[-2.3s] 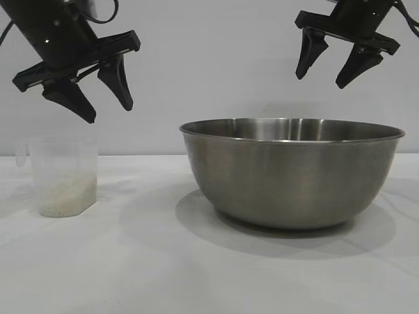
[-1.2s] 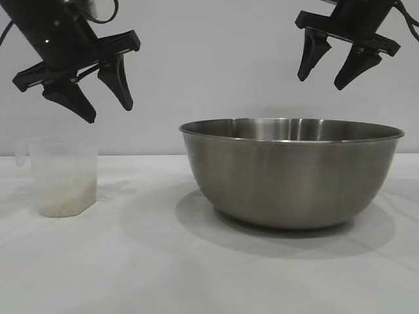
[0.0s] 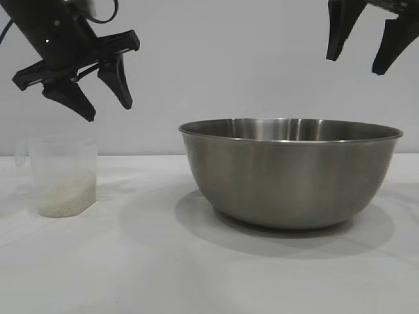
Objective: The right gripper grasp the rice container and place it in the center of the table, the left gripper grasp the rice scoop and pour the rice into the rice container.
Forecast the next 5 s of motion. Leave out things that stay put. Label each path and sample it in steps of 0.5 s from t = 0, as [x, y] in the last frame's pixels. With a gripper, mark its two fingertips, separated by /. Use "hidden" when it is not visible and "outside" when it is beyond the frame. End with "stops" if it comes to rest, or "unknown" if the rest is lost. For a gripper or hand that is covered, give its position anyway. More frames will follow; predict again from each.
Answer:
stainless steel bowl: [291, 170] [291, 170] [291, 170] [283, 171] [246, 156] [220, 163] [217, 169] stops
right gripper: [331, 60]/[378, 73] [341, 106]/[384, 118] [351, 152]/[389, 163] [359, 162]/[378, 167] [327, 152]/[336, 155] [300, 156]/[313, 161] [280, 125]/[311, 135] [300, 81]/[342, 94] [337, 63]/[380, 73] outside outside

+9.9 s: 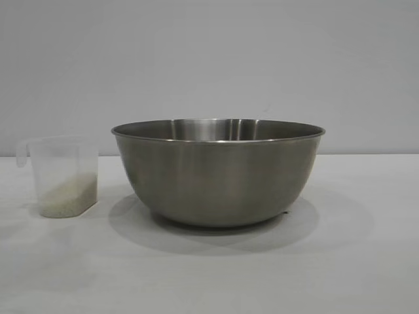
clear plastic rice scoop: [64, 175] [64, 175] [64, 175] [70, 175] [71, 174] [71, 173] [86, 156] [123, 115] [160, 75] [187, 52] [195, 59]
white rice: [70, 198] [70, 198] [70, 198] [75, 198] [75, 196] [73, 195] [85, 178] [119, 136] [153, 95] [180, 75] [195, 93]
left gripper: outside [3, 149]/[0, 160] [25, 161]/[17, 152] [43, 155]/[36, 164] [51, 154]/[43, 163] [56, 155]/[48, 157] [78, 135]/[70, 135] [125, 85]/[119, 87] [172, 35]/[167, 39] [206, 6]/[203, 12] [219, 12]/[216, 21]

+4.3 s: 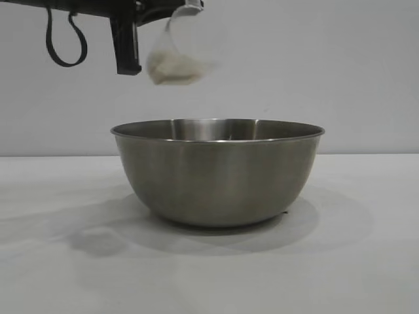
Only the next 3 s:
clear plastic rice scoop: [184, 49] [192, 57] [200, 64] [204, 58] [208, 52] [203, 40] [195, 27]
white rice: [174, 68] [190, 86] [205, 105] hidden hidden hidden hidden
left gripper: [202, 3]/[198, 9] [215, 10]/[211, 18] [228, 16]/[225, 27] [236, 10]/[232, 20] [245, 3]/[240, 12] [217, 11]/[213, 12] [185, 22]/[181, 14]

